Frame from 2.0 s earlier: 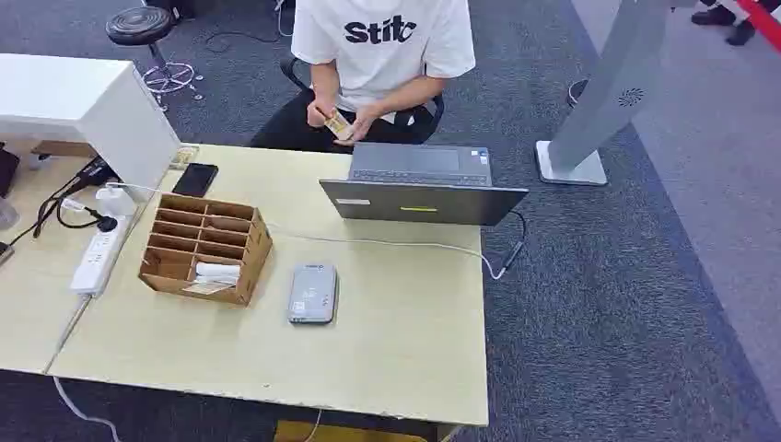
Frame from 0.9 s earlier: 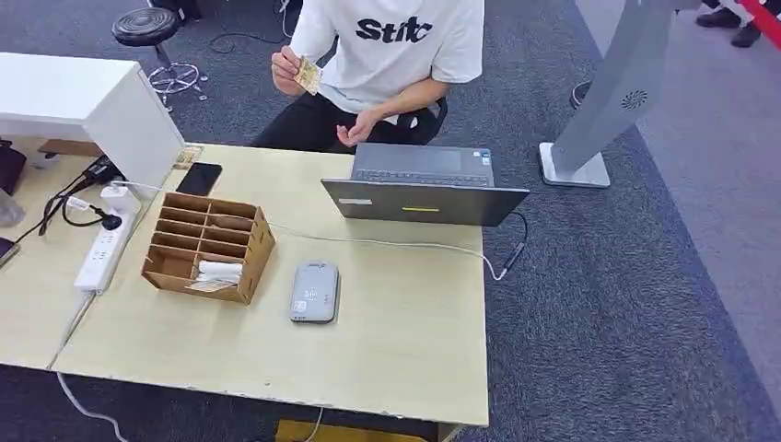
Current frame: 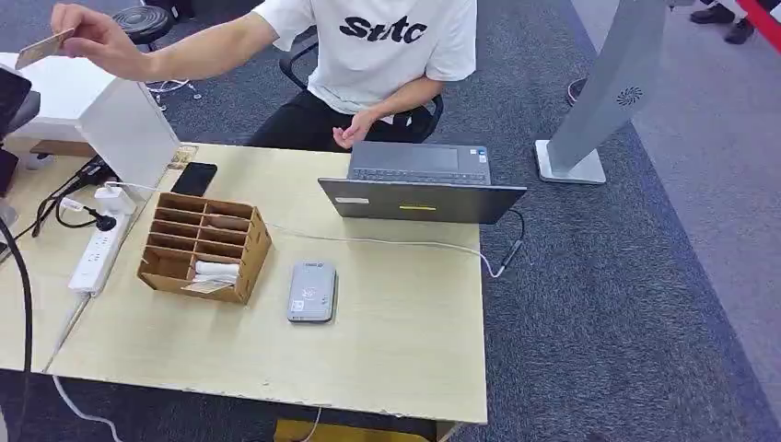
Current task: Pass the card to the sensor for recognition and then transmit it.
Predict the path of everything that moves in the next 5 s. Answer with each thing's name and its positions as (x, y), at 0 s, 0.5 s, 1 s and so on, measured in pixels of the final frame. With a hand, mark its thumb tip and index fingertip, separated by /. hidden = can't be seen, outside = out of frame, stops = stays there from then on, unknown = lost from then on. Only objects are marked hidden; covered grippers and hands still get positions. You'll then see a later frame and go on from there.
yellow patterned card: (45, 48) (81, 84) (110, 87) (139, 90) (172, 99) (223, 143) (276, 203) (288, 232) (284, 247) stops
robot hand: (10, 76)/(24, 67) (67, 88)/(71, 76) (94, 91)/(96, 76) (121, 94)/(121, 76) (152, 103)/(151, 82) (204, 148)/(206, 126) (267, 209)/(270, 187) (279, 238)/(284, 215) (278, 252)/(283, 231) (280, 255)/(285, 234) (281, 258)/(287, 237)
human hand on the left: (65, 44)/(63, 31) (104, 83)/(94, 79) (149, 114)/(140, 113) (195, 144)/(185, 147) (230, 167)/(221, 172) stops
human hand on the right: (342, 137)/(334, 131) (340, 136)/(334, 129) (340, 134)/(335, 132) (340, 132)/(335, 134) (337, 128)/(336, 133) (332, 120)/(335, 126) stops

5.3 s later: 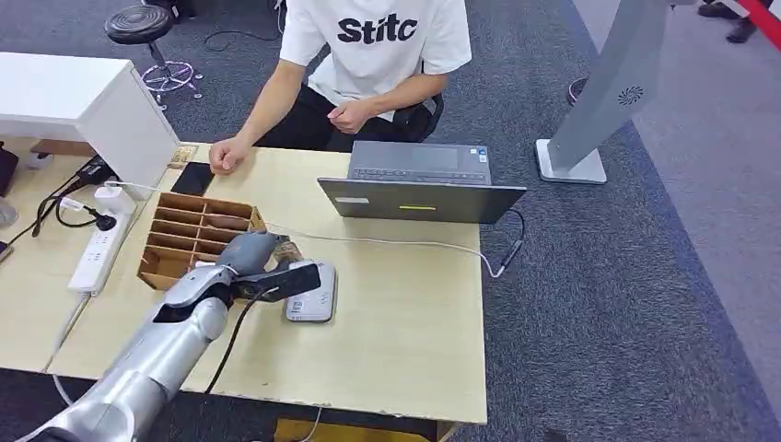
yellow patterned card: (287, 254) (290, 259) (293, 264) (292, 261) (278, 222) (255, 180) (193, 130) (153, 96) (202, 127) (252, 158) (282, 176)
robot hand: (282, 260)/(288, 239) (285, 265)/(292, 245) (289, 271)/(296, 251) (289, 267)/(295, 247) (273, 227)/(278, 206) (249, 186)/(250, 163) (187, 137)/(184, 113) (142, 101)/(136, 74) (160, 116)/(165, 81) (179, 131)/(194, 87) (191, 160)/(211, 110)
human hand on the left: (226, 165)/(217, 171) (226, 165)/(218, 171) (227, 165)/(218, 171) (227, 164)/(218, 171) (227, 163)/(217, 169) (220, 154)/(211, 161) (188, 118)/(184, 128) (170, 96)/(170, 108) (209, 128)/(206, 138) (249, 160)/(243, 169) (270, 179)/(263, 187)

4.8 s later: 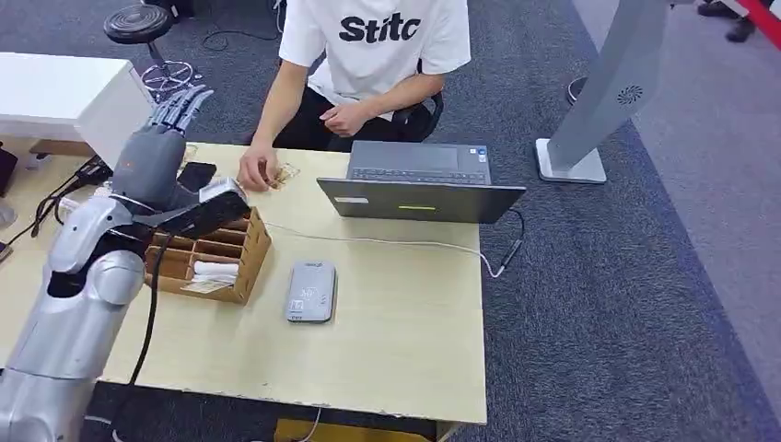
yellow patterned card: (207, 287) (207, 287) (207, 287) (207, 287) (207, 287) (207, 287) (207, 288) (204, 292) (203, 288) (198, 277) (154, 212)
wooden desk organizer: (205, 248) (205, 248) (205, 248) (205, 248) (205, 248) (205, 248) (205, 248) (204, 252) (201, 262) stops
robot hand: (190, 140)/(211, 90) (191, 189)/(212, 140) (191, 238)/(212, 190) (191, 278)/(211, 231) (188, 284)/(206, 237) (184, 289)/(200, 243) (192, 298)/(205, 256) (194, 303)/(203, 284) (195, 293)/(201, 278) (190, 280)/(194, 263) (145, 215)/(144, 196)
human hand on the left: (272, 179)/(265, 188) (267, 178)/(260, 186) (263, 177)/(256, 184) (259, 176)/(253, 182) (259, 176)/(253, 182) (259, 176)/(253, 182) (259, 176)/(254, 182) (259, 176)/(254, 182) (259, 176)/(254, 182) (259, 176)/(254, 182) (196, 156)/(200, 176)

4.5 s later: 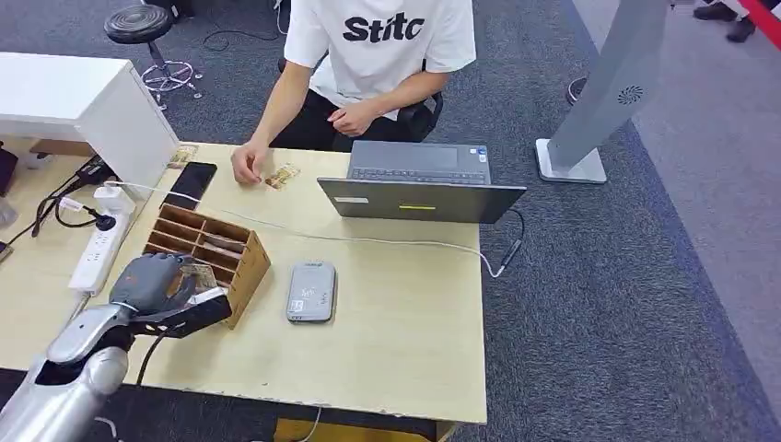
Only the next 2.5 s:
yellow patterned card: (198, 277) (154, 212) (110, 147) (76, 123) (209, 194) (222, 190)
wooden desk organizer: (200, 265) (200, 265) (200, 265) (200, 265) (200, 265) (213, 249)
robot hand: (190, 280)/(194, 263) (145, 215)/(144, 196) (100, 150)/(94, 129) (68, 131)/(62, 110) (68, 115)/(54, 46) (51, 149)/(34, 81)
human hand on the left: (259, 176)/(254, 182) (196, 156)/(200, 176) (133, 136)/(146, 171) (96, 128)/(98, 142) (216, 198)/(190, 226) (224, 186)/(214, 201)

